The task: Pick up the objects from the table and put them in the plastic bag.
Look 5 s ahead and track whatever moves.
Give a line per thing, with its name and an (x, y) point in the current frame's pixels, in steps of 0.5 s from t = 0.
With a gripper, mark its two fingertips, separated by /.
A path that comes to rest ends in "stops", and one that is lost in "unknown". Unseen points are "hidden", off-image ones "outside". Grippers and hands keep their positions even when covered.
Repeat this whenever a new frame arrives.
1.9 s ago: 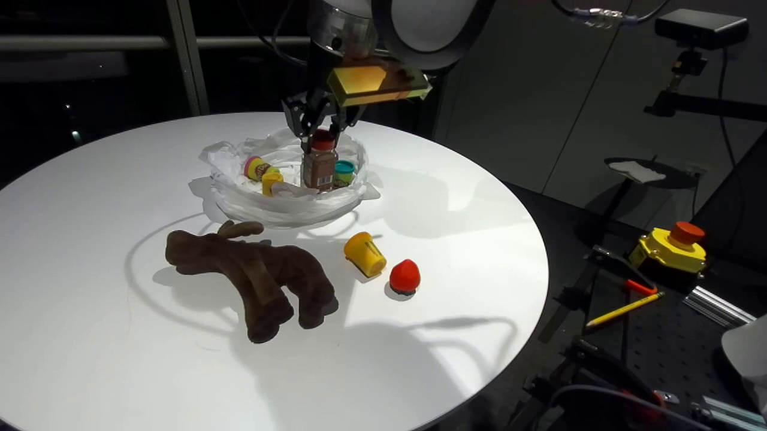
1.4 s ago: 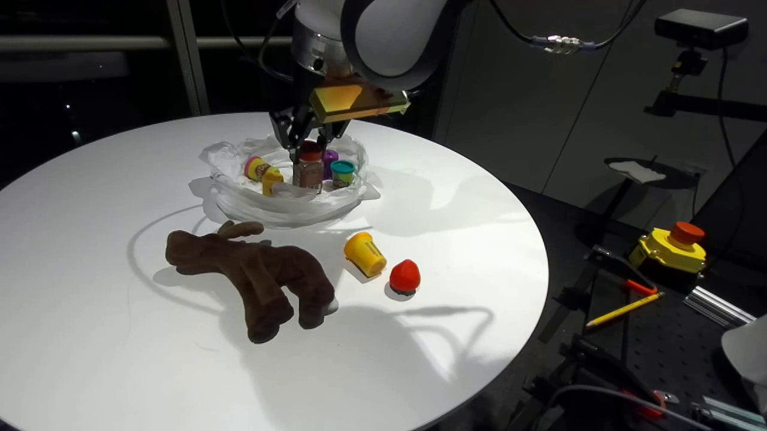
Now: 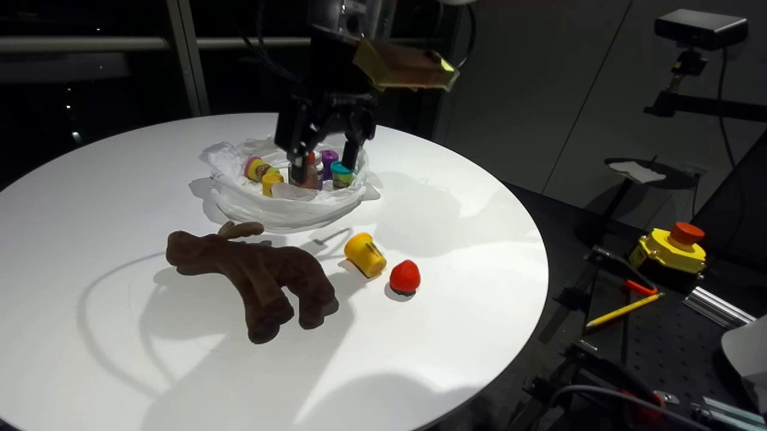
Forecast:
yellow play dough tub: (366, 255) (366, 255) (367, 252) (353, 174) (325, 154) (294, 152) (263, 150) (277, 176) stops
gripper: (346, 167)/(301, 181) (385, 237)/(351, 263) (373, 250)/(356, 264) (363, 183)/(349, 192) (310, 84)/(294, 86) (281, 144)/(265, 146) (269, 145)/(247, 147) (274, 112)/(231, 116) (305, 82)/(259, 78) (388, 125)/(344, 131) (422, 208)/(381, 230)

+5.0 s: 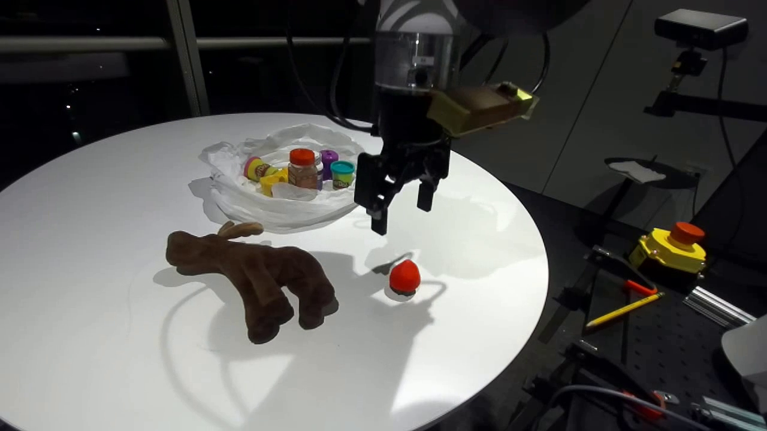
red toy strawberry: (405, 277) (405, 276) (407, 275) (383, 215) (359, 155) (338, 139) (322, 125) (324, 140) (326, 151) stops
gripper: (422, 208)/(381, 230) (436, 254)/(398, 280) (416, 271)/(392, 285) (411, 261)/(391, 271) (367, 150)/(345, 152) (343, 145)/(322, 144) (322, 122)/(302, 119) (331, 140)/(312, 140) (340, 126)/(301, 124) (328, 83)/(281, 75) (264, 105)/(192, 97)

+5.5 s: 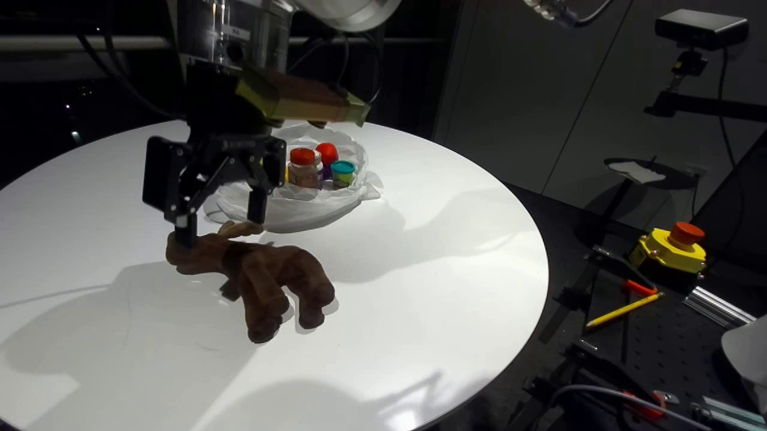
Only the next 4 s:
brown plush moose: (254, 274) (254, 274) (257, 272) (265, 250) (278, 195) (292, 128) (295, 117) (291, 134) (292, 148)
gripper: (254, 221)/(191, 243) (265, 245)/(228, 290) (271, 233)/(248, 284) (268, 256)/(257, 280) (272, 187)/(268, 193) (289, 97)/(286, 101) (295, 117)/(292, 121) (296, 102)/(280, 120) (297, 77)/(270, 103)

